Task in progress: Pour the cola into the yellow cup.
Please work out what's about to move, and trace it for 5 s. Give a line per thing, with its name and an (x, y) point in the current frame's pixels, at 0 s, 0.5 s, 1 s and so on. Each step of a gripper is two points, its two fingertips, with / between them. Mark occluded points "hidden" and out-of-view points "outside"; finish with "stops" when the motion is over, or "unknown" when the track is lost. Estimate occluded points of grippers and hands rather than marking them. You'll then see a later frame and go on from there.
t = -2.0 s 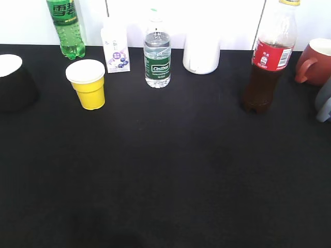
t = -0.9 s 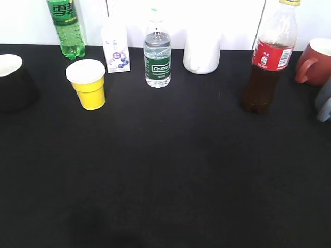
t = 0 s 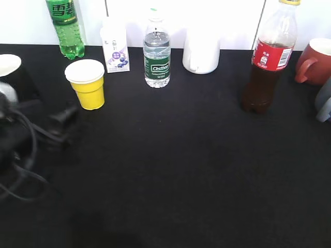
yellow paper cup: (87, 84) (89, 83) (86, 89) (108, 106) (116, 112) (116, 110) (115, 109) (116, 110) (116, 110) (116, 110) (122, 106)
cola bottle with red label: (270, 59) (270, 59) (270, 59) (270, 59) (270, 59) (270, 59) (270, 59) (270, 59) (270, 59) (270, 58) (272, 49)
robot's left gripper: (40, 108)/(72, 112) (80, 98)/(107, 100) (88, 97)/(105, 100) (123, 111)/(135, 125) (134, 121)/(145, 138) (133, 119)/(145, 135) (132, 118)/(144, 133) (132, 117)/(144, 134) (132, 117)/(144, 134) (132, 117)/(144, 134) (136, 115)/(148, 132)
robot's right gripper: outside outside outside outside outside outside (268, 90)/(300, 85) (258, 81)/(291, 79) (246, 77)/(275, 75) (252, 73)/(272, 72) (254, 66)/(275, 62)

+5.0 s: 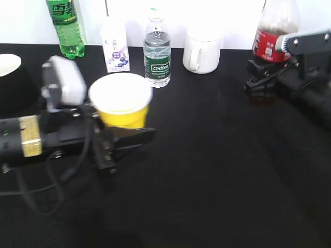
yellow paper cup: (122, 106) (148, 94) (174, 83) (175, 81) (175, 80) (175, 81) (175, 82) (175, 83) (170, 79) (136, 61) (92, 67)
cola bottle with red label: (272, 49) (271, 33) (270, 17) (265, 18) (258, 22) (255, 25) (254, 25) (259, 21) (273, 11) stops
robot's left gripper: (136, 115)/(148, 132) (175, 99)/(189, 114) (180, 93)/(195, 108) (183, 91)/(197, 107) (185, 90)/(199, 105) (185, 91)/(199, 106) (184, 92)/(198, 107) (184, 93)/(198, 108) (183, 92)/(197, 107) (141, 71)/(156, 80) (96, 72)/(112, 77)
robot's right gripper: (254, 66)/(275, 62) (257, 38)/(278, 18) (264, 21)/outside (267, 22)/outside (269, 23)/outside (270, 23)/outside (270, 21)/outside (261, 23)/outside (252, 21)/(274, 13) stops

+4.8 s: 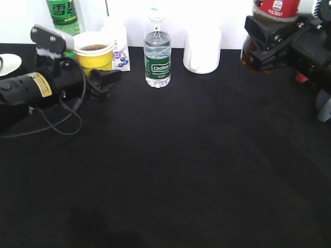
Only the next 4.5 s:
yellow paper cup: (95, 57) (89, 83) (88, 85) stops
cola bottle with red label: (274, 11) (274, 11) (274, 13) (262, 45) (254, 61) stops
robot's left gripper: (102, 68)/(117, 74) (96, 90)/(111, 94) (77, 101)/(101, 106) (48, 106)/(74, 113) (55, 106)/(80, 116) (44, 122)/(67, 127) outside outside stops
robot's right gripper: (252, 21)/(274, 13) (252, 21)/(274, 13) (252, 23)/(274, 15) (236, 77)/(254, 73) (234, 89)/(261, 86) (258, 119)/(288, 115) outside outside stops

